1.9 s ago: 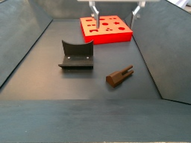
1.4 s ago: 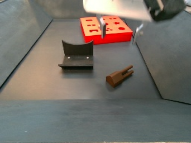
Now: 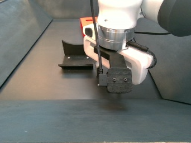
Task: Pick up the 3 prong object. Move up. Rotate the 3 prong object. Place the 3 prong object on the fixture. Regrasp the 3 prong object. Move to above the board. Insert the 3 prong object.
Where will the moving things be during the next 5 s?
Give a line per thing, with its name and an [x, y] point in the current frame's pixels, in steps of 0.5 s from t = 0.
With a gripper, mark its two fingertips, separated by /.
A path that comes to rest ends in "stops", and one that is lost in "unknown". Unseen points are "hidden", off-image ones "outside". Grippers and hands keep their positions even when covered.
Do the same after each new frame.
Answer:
brown three-prong object: hidden hidden hidden hidden [121, 66] [126, 48] [129, 40] [131, 41] [135, 43] [136, 44] [135, 46]
gripper: [100, 76]/[118, 88] [107, 79]/[116, 84] [107, 79]/[116, 84] [107, 78]/[115, 84] [107, 71]/[116, 77] [113, 56]/[123, 61] [118, 43]/[126, 48] [119, 43]/[125, 49] [121, 43]/[123, 49] [123, 43]/[121, 48] [125, 44]/[119, 48]

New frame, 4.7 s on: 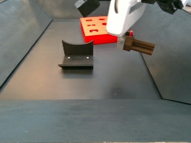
brown three-prong object: [137, 45] [134, 47] [130, 47] [126, 48] [125, 53] [122, 66] [120, 71] [119, 73] stops
gripper: [124, 43]/[120, 48] [125, 44]/[118, 47] [127, 45]/[117, 47] [127, 46]/[116, 46] [127, 52]/[116, 52] [124, 63]/[114, 63] [128, 67]/[107, 67] [131, 57]/[108, 56] [135, 44]/[110, 44] [132, 44]/[112, 49] [129, 43]/[115, 51]

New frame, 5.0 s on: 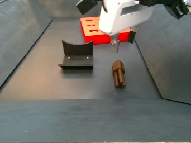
gripper: [129, 43]/[115, 51] [125, 41]/[119, 53] [121, 41]/[124, 54] [117, 41]/[129, 53] [114, 42]/[132, 52] [111, 43]/[135, 51] [110, 45]/[135, 49] [110, 46]/[135, 47] [110, 55]/[133, 57] [108, 65]/[130, 66] [113, 68]/[123, 68]

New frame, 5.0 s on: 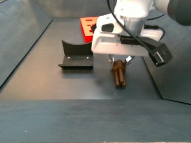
brown three-prong object: [120, 72] [123, 62] [125, 50] [129, 33] [126, 21] [110, 18] [97, 18] [87, 18] [77, 18] [76, 19] [77, 28]
gripper: [113, 68]/[123, 68] [115, 58]/[125, 59] [116, 48]/[127, 49] [119, 32]/[131, 33] [115, 21]/[128, 22] [102, 19]/[113, 19] [90, 18]/[101, 19] [80, 16]/[91, 17] [71, 14]/[82, 15] [71, 13]/[82, 13] [72, 19]/[83, 19]

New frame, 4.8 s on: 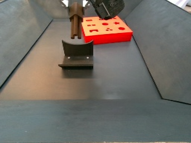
brown three-prong object: [76, 19] [78, 42] [78, 47] [77, 51] stops
gripper: [71, 13]/[82, 13] [73, 32]/[83, 31] [72, 42]/[82, 41] [68, 42]/[86, 42] [64, 31]/[86, 31] [61, 14]/[86, 13] [63, 4]/[87, 2] [63, 5]/[87, 3] [63, 7]/[87, 3] [62, 6]/[88, 4] [62, 5]/[89, 3]

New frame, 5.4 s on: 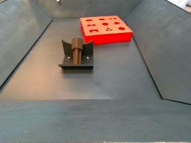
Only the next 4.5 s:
brown three-prong object: [77, 51] [77, 51] [77, 51] [77, 51] [77, 51] [78, 46] [79, 30] [80, 13] [80, 2] hidden
gripper: [62, 4]/[89, 3] [65, 16]/[91, 14] [68, 33]/[91, 31] [68, 46]/[90, 44] [68, 49]/[89, 47] [74, 44]/[83, 43] [74, 29]/[85, 28] [74, 11]/[86, 9] outside outside

